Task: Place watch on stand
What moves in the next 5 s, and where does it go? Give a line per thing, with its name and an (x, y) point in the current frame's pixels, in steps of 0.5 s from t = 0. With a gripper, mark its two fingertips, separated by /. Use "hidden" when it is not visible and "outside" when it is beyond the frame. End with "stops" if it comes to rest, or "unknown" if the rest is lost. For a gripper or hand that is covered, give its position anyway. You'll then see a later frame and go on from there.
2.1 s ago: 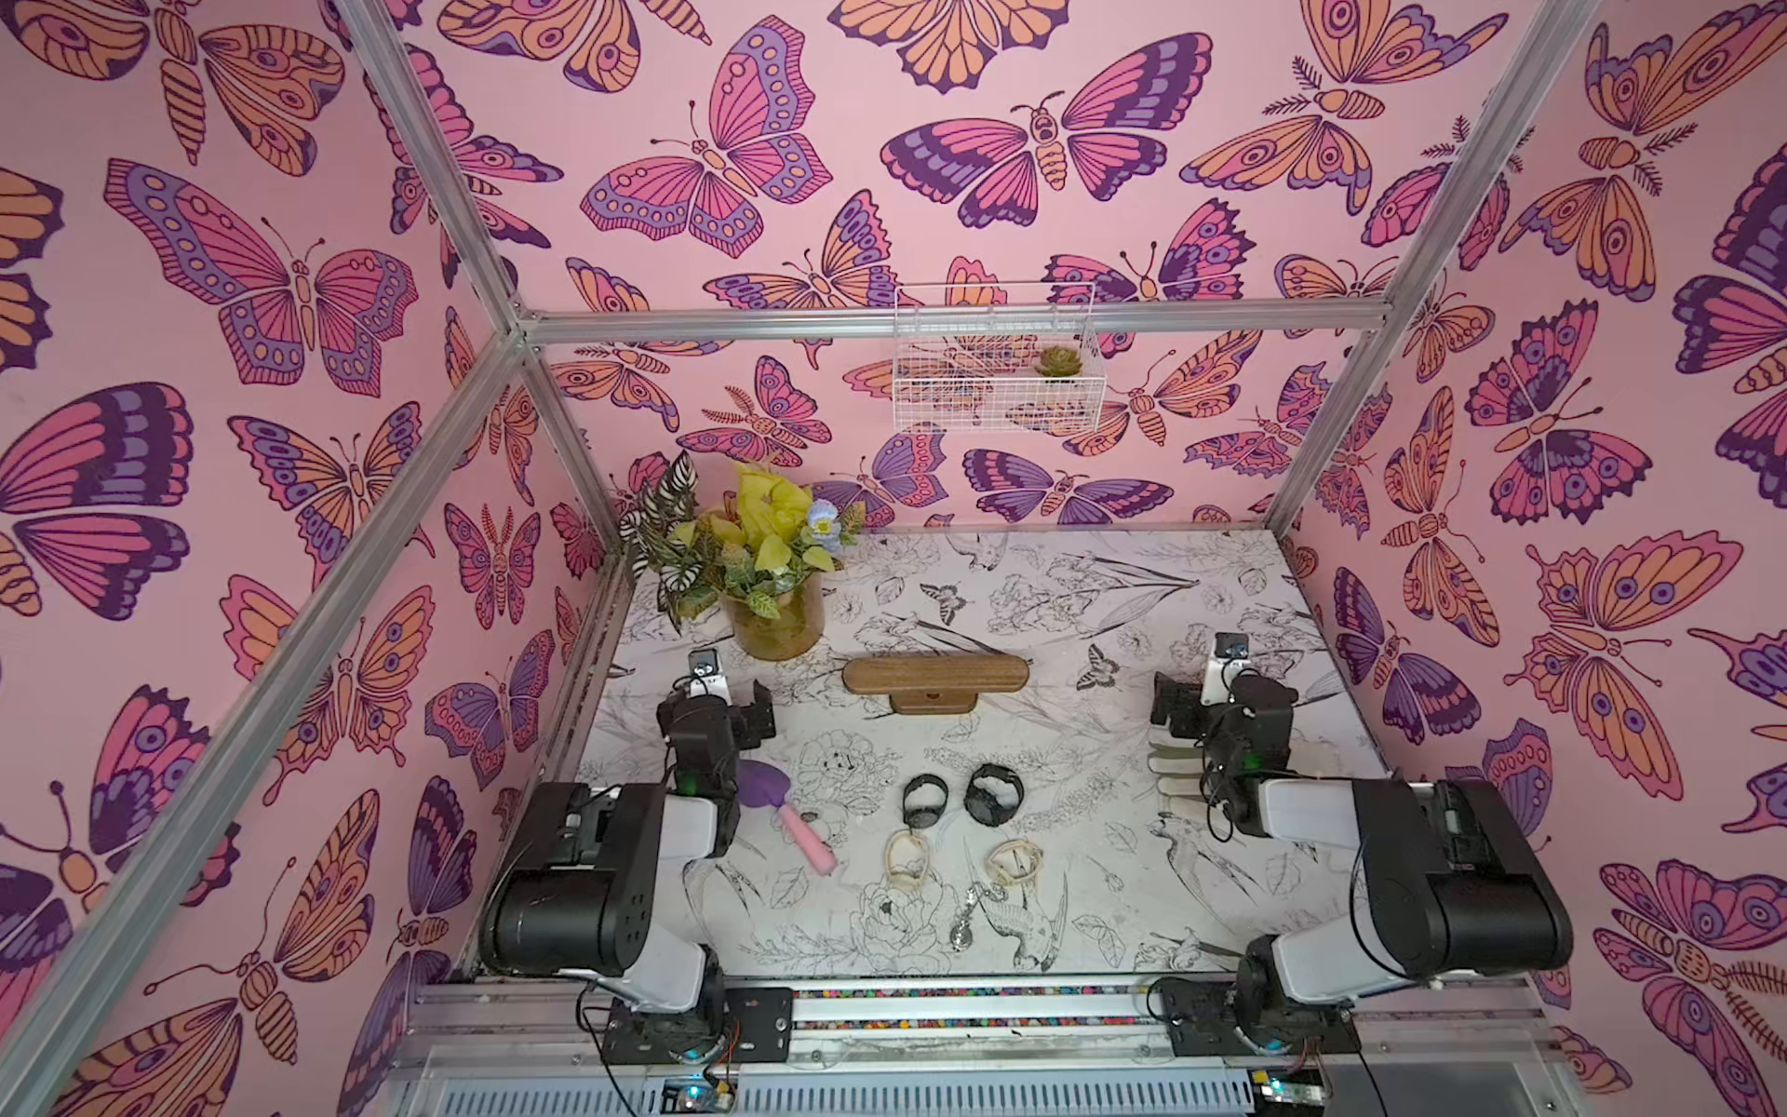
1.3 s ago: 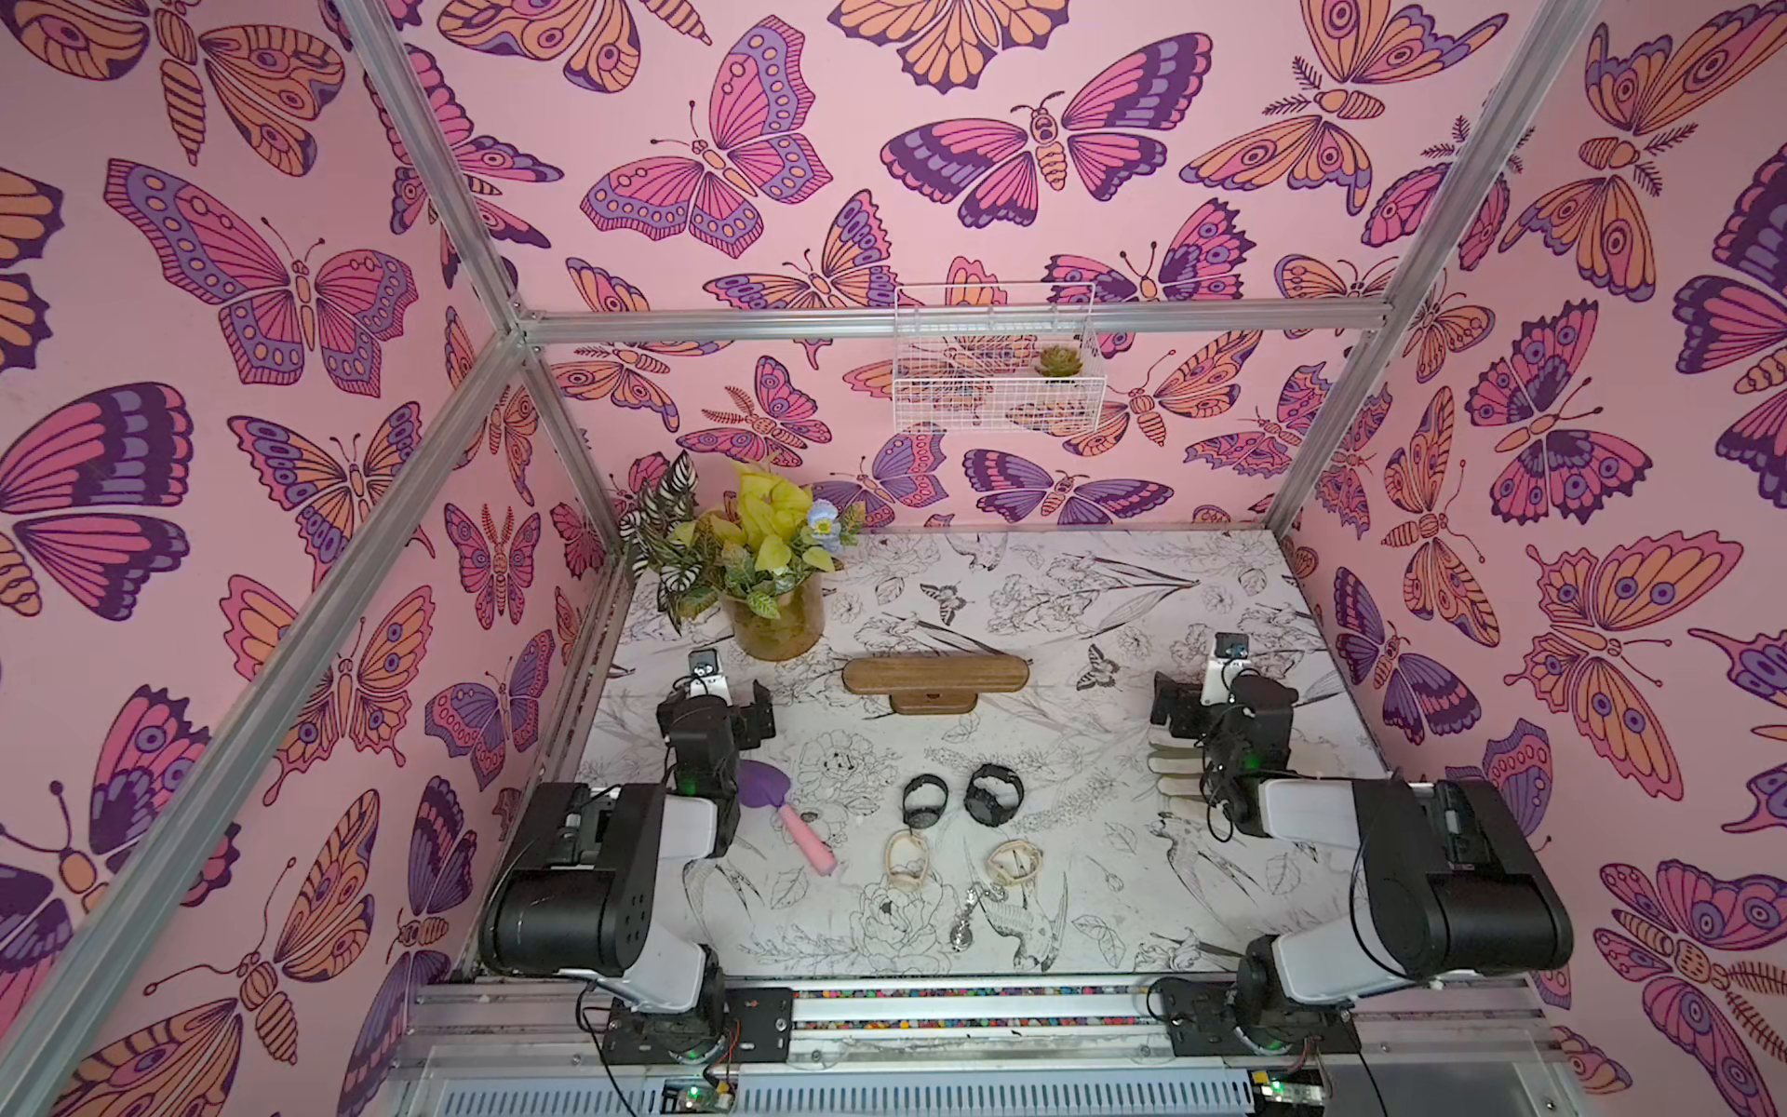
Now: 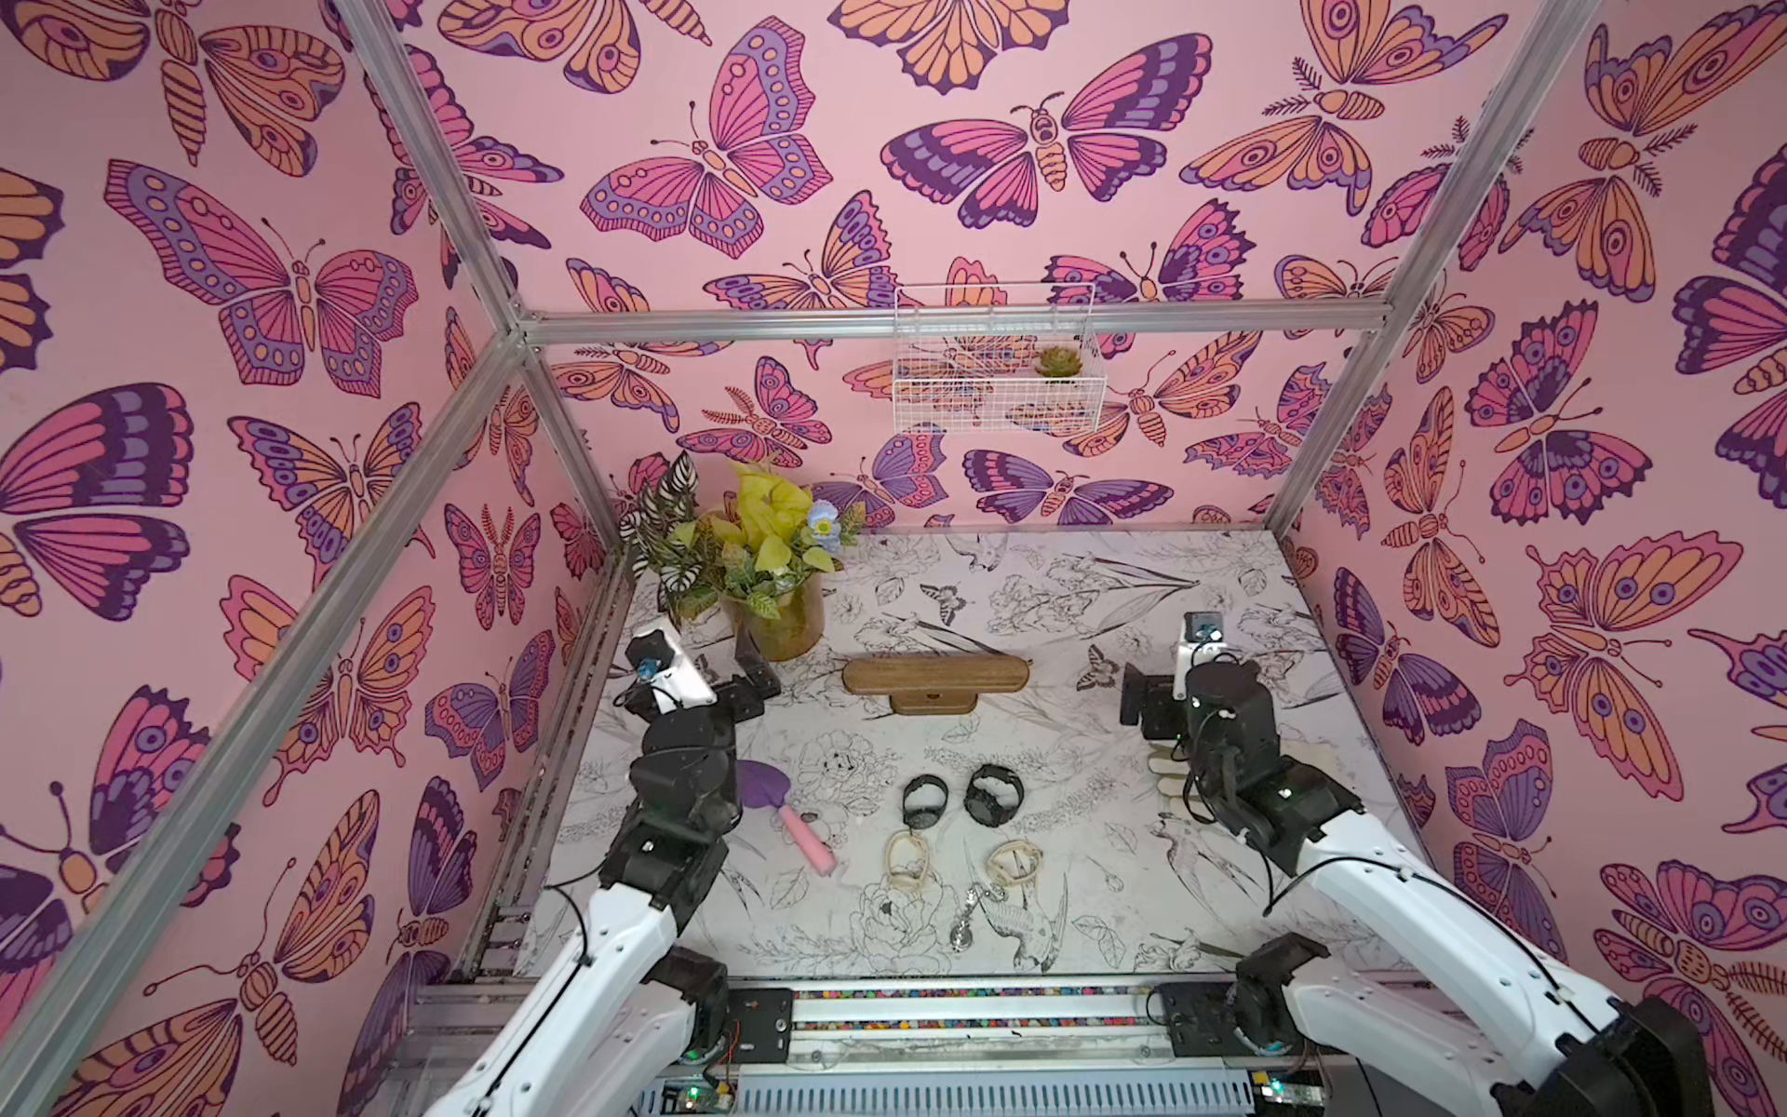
robot's left gripper: (665, 649)/(742, 622) (659, 649)/(734, 612) (710, 661)/(767, 639) (778, 694)/(820, 683) (831, 744)/(876, 737) (855, 765)/(897, 760) stops
robot's right gripper: (1129, 667)/(1205, 666) (1088, 721)/(1101, 718) (1081, 751)/(1084, 750) (1062, 778)/(1070, 775) (1044, 758)/(1053, 756) (1039, 758)/(1050, 755) (1029, 751)/(1042, 747) (1034, 749)/(1048, 745) (1022, 776)/(1039, 770) (999, 809)/(1024, 794) (975, 805)/(1000, 790)

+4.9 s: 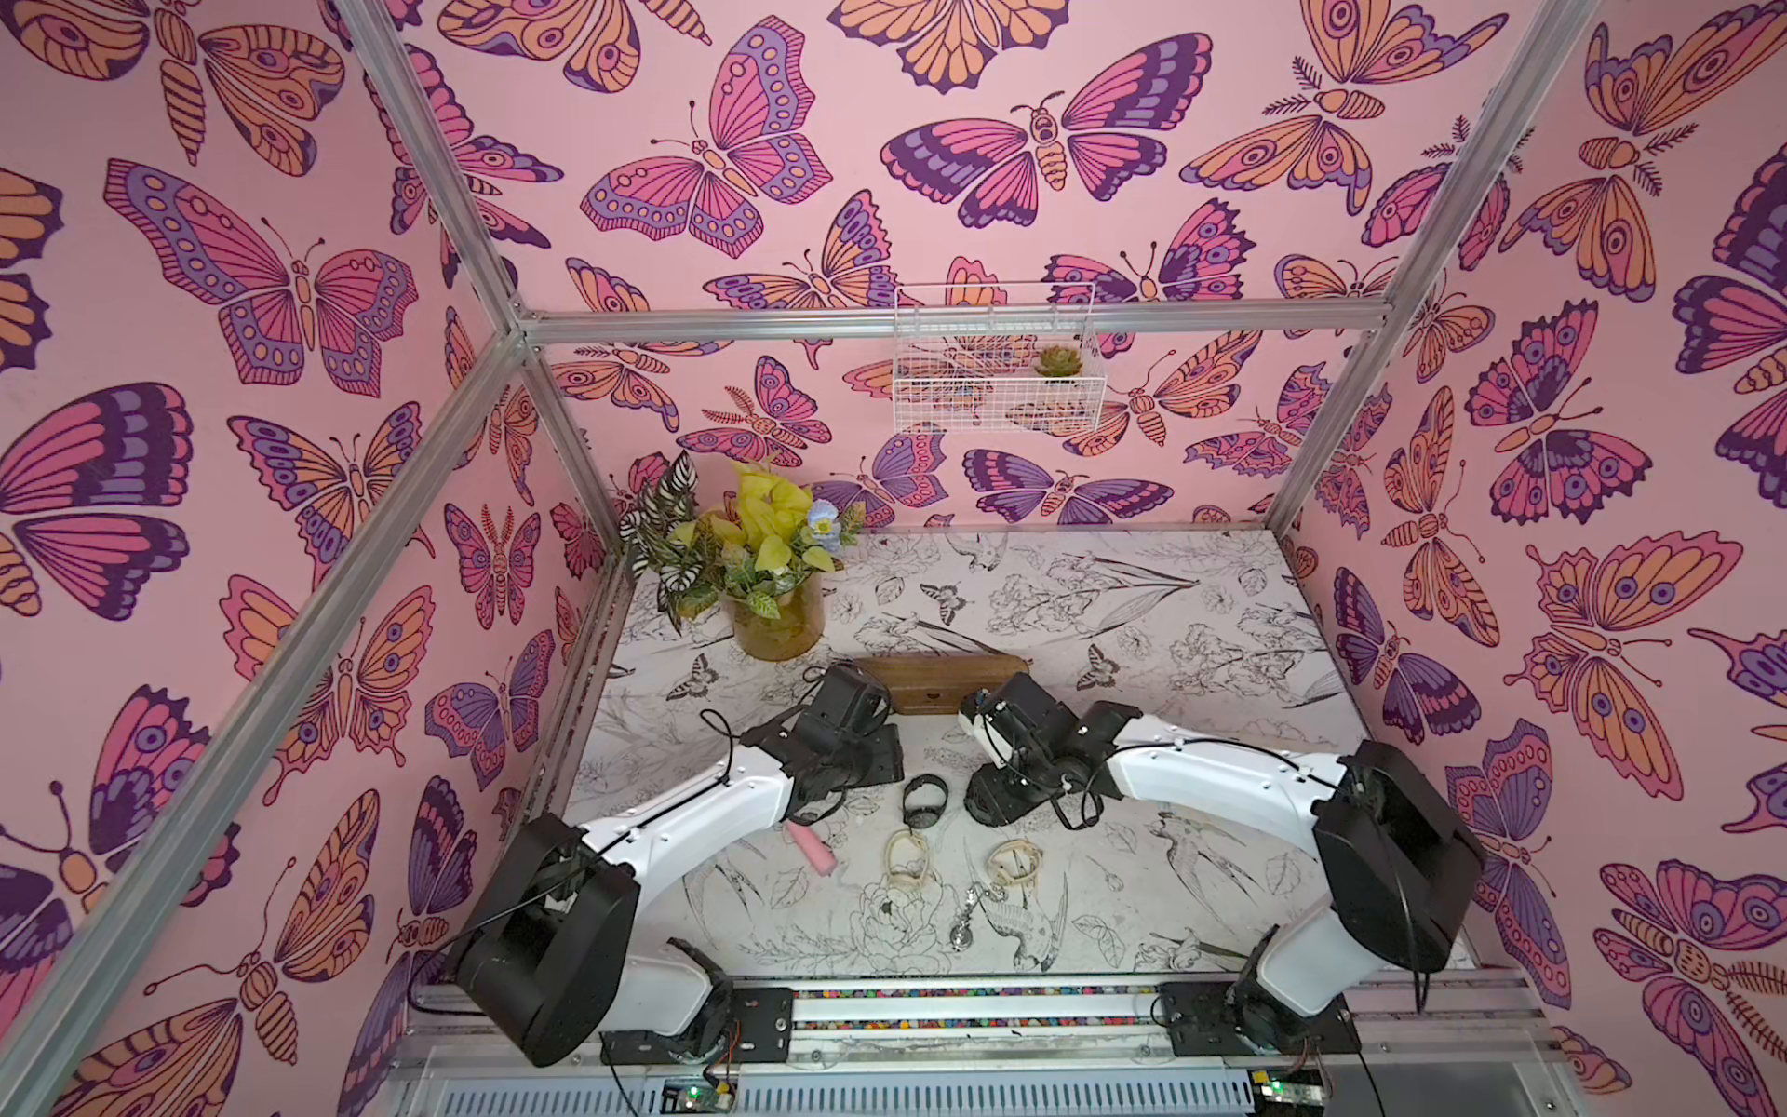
large black watch: (994, 793) (994, 793) (988, 796) (1002, 752) (1011, 714) (1001, 695) (997, 686) (995, 680) stops
robot's left gripper: (857, 759)/(900, 752) (856, 758)/(899, 752) (858, 759)/(900, 752) (901, 721)/(941, 720) (948, 708)/(983, 710) (967, 699)/(999, 701) (980, 692)/(1008, 693) (985, 685)/(1011, 686) (985, 673)/(1009, 675) (988, 668)/(997, 668) (991, 664)/(997, 664)
robot's right gripper: (977, 804)/(1002, 788) (971, 804)/(989, 793) (970, 801)/(979, 795) (999, 727)/(1006, 726) (1011, 702)/(1015, 704) (1002, 680)/(1004, 682) (998, 671)/(999, 674) stops

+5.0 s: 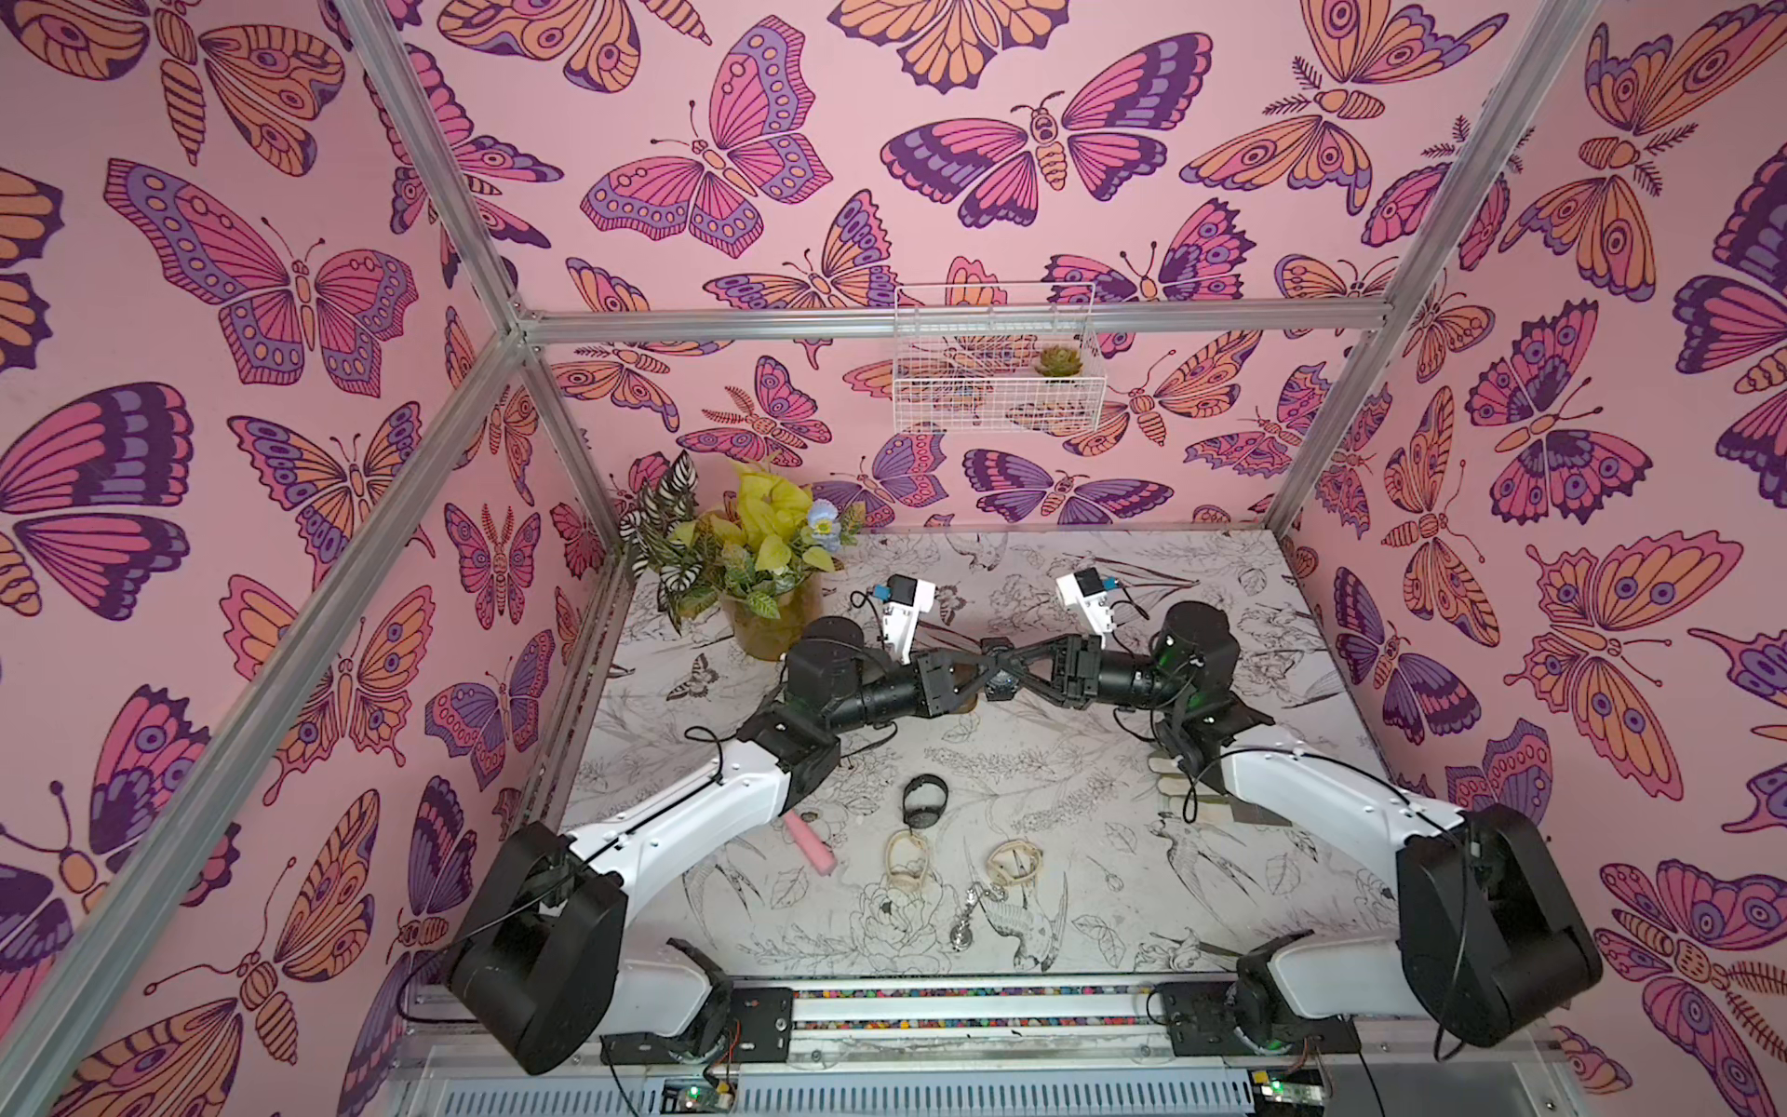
large black watch: (997, 667) (994, 665) (994, 662) (996, 664) (997, 665) (997, 665) (1001, 662) (1023, 649) (1045, 636) (1040, 647) (1034, 655)
robot's left gripper: (991, 664)/(997, 664) (988, 661)/(994, 661) (986, 658)/(992, 658) (986, 661)/(991, 660) (990, 662)/(996, 661) (990, 662)/(996, 661) (991, 659)/(996, 659) (978, 653)/(997, 652) (885, 645)/(911, 637) (849, 668)/(876, 652) (846, 672)/(871, 655)
robot's right gripper: (999, 661)/(999, 667) (1006, 655)/(1005, 663) (1010, 648)/(1008, 654) (1008, 649)/(1008, 652) (1000, 666)/(1000, 673) (999, 676)/(1000, 682) (1000, 668)/(1000, 670) (1005, 653)/(1004, 656) (1047, 629)/(1047, 634) (1044, 633)/(1044, 639) (1041, 657)/(1042, 664)

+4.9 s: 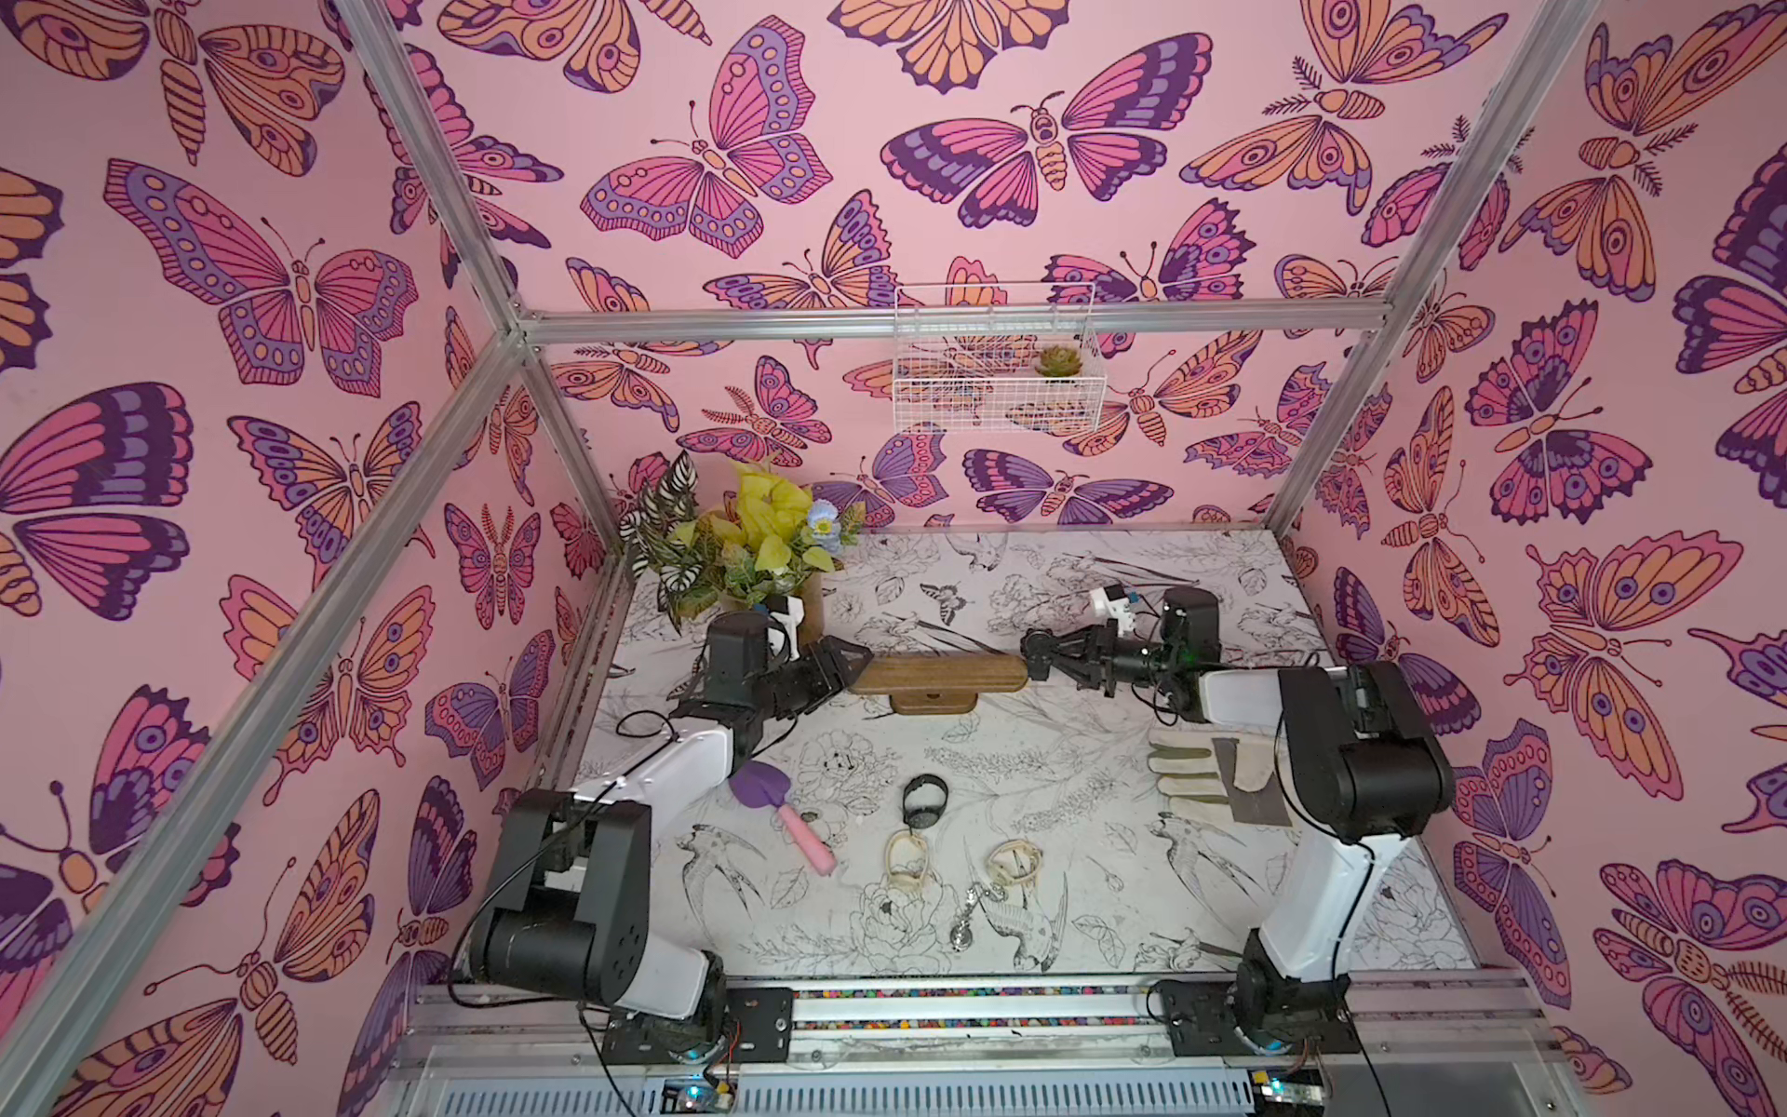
large black watch: (1036, 653) (1027, 660) (1000, 664) (974, 667) (958, 667) stops
robot's left gripper: (845, 672)/(871, 654) (849, 680)/(874, 662) (857, 670)/(881, 653) (861, 667)/(883, 651) (865, 669)/(886, 653) (866, 671)/(887, 655) (868, 672)/(889, 656) (867, 672)/(889, 656) (861, 665)/(884, 649) (856, 670)/(880, 656) (837, 705)/(865, 693)
robot's right gripper: (1040, 648)/(1041, 655) (1034, 660)/(1036, 666) (1004, 659)/(1007, 665) (973, 663)/(976, 669) (958, 663)/(962, 668) (952, 665)/(956, 670) (947, 667)/(954, 672) (948, 668)/(961, 675) (962, 673)/(980, 678) (957, 694)/(962, 693) (941, 800)/(957, 789)

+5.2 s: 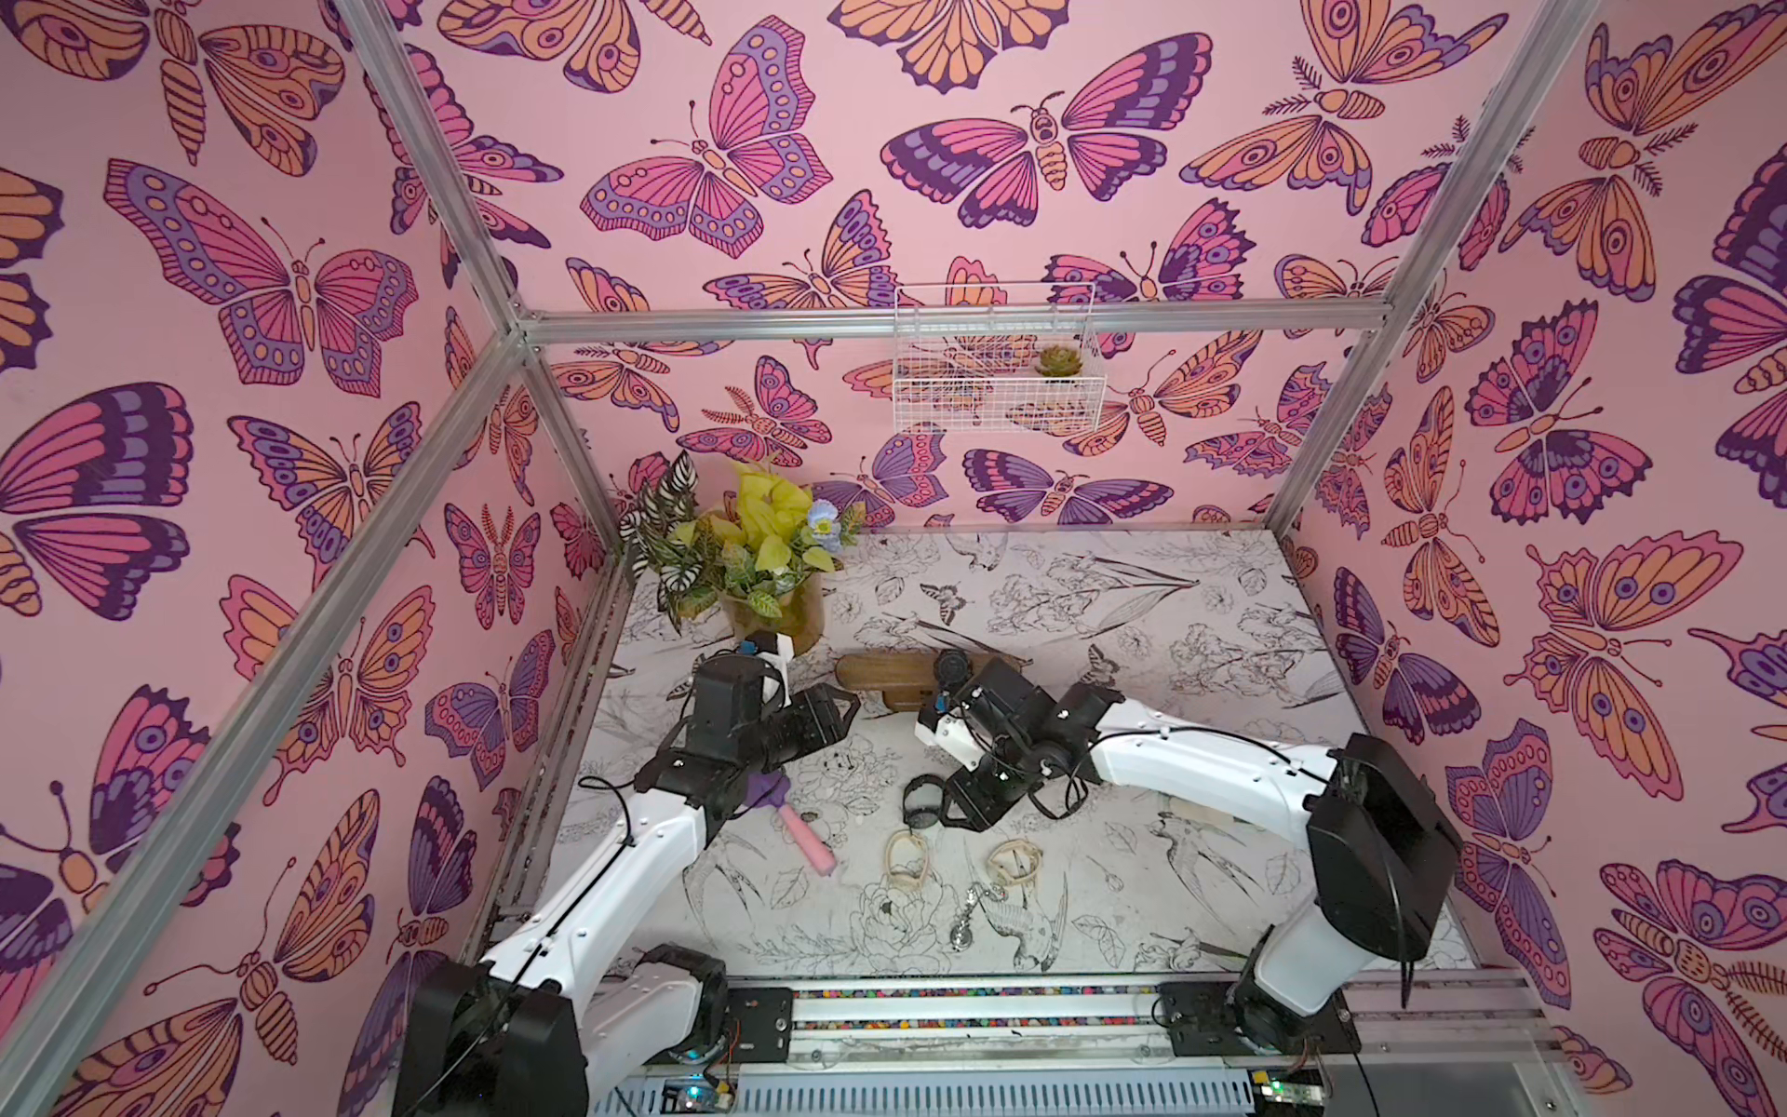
slim black watch: (924, 801) (924, 801) (924, 801) (927, 799) (927, 807) (927, 785) (958, 720) (961, 707) (964, 693) stops
robot's left gripper: (827, 713)/(857, 700) (820, 728)/(851, 712) (817, 730)/(848, 713) (813, 733)/(844, 714) (814, 736)/(845, 717) (826, 721)/(856, 705) (883, 707)/(912, 703) (926, 683)/(951, 683) (943, 672)/(961, 671) (958, 668)/(962, 668) (959, 665)/(963, 665)
robot's right gripper: (942, 821)/(959, 805) (927, 822)/(944, 801) (915, 815)/(932, 794) (915, 815)/(924, 804) (915, 818)/(918, 814) (916, 785)/(919, 782) (949, 707)/(952, 707) (967, 672)/(968, 672) stops

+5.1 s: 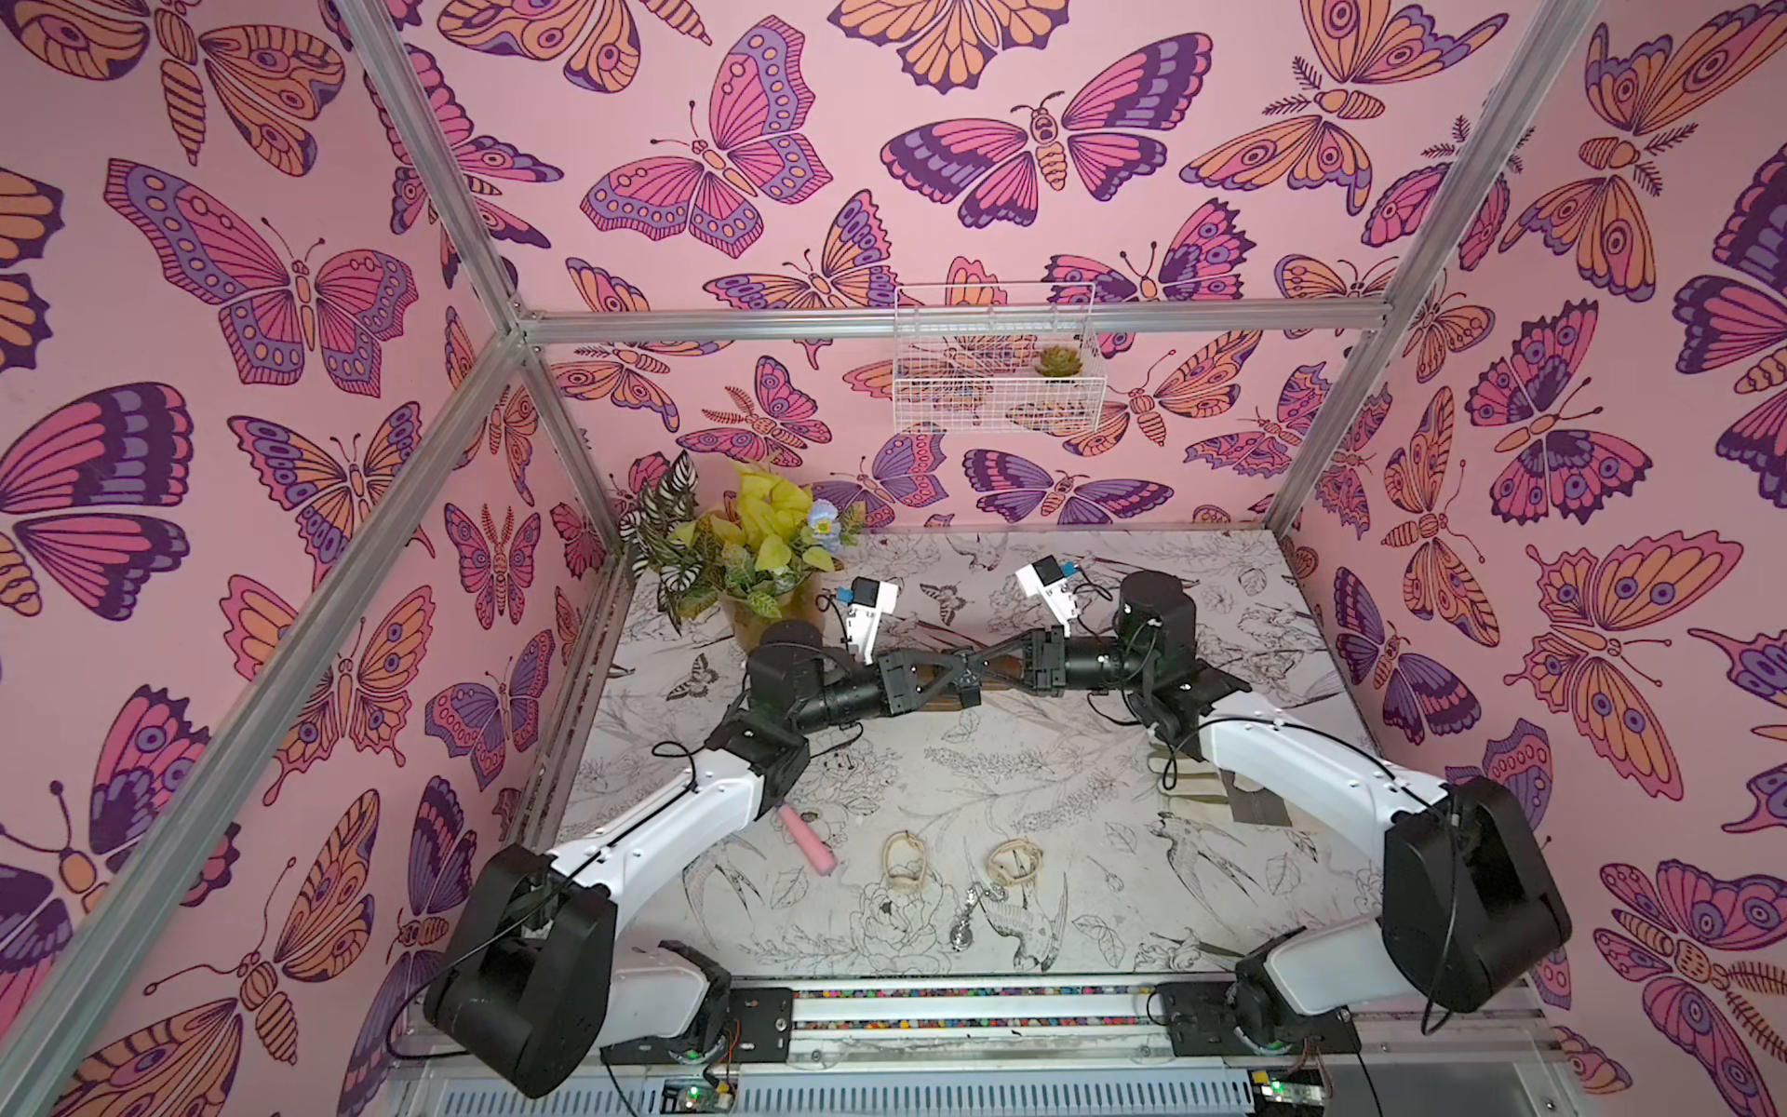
slim black watch: (966, 679) (945, 673) (909, 664) (859, 660) (820, 660) (831, 668) (844, 671) (862, 669) (872, 676) stops
robot's left gripper: (960, 665)/(963, 665) (961, 663)/(964, 663) (903, 651)/(905, 650) (838, 644)/(840, 642) (816, 649)/(817, 647) (821, 657)/(822, 655) (845, 658)/(847, 655) (864, 665)/(865, 662) (871, 679)/(873, 677) (873, 665)/(875, 663) (880, 667)/(881, 665)
robot's right gripper: (968, 663)/(969, 664) (968, 662)/(971, 666) (984, 651)/(987, 656) (1001, 655)/(1006, 661) (1011, 659)/(1017, 667) stops

